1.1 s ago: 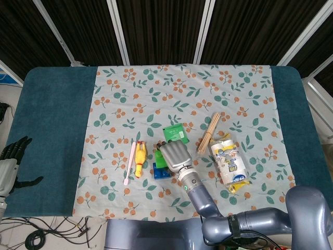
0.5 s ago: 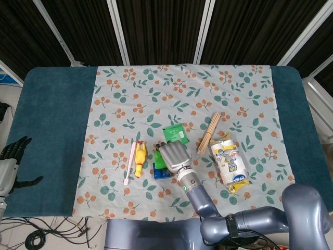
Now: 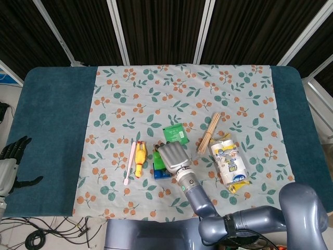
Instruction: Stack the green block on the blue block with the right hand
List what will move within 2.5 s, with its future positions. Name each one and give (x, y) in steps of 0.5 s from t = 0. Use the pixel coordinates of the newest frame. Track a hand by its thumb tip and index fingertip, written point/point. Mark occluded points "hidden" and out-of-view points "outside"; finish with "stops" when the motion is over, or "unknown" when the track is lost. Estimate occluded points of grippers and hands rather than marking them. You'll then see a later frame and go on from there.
right robot hand: (168, 170)/(157, 149) (166, 171)/(155, 151) (165, 172)/(155, 151) (165, 172)/(155, 152) (167, 173)/(152, 142) (185, 168)/(171, 133)

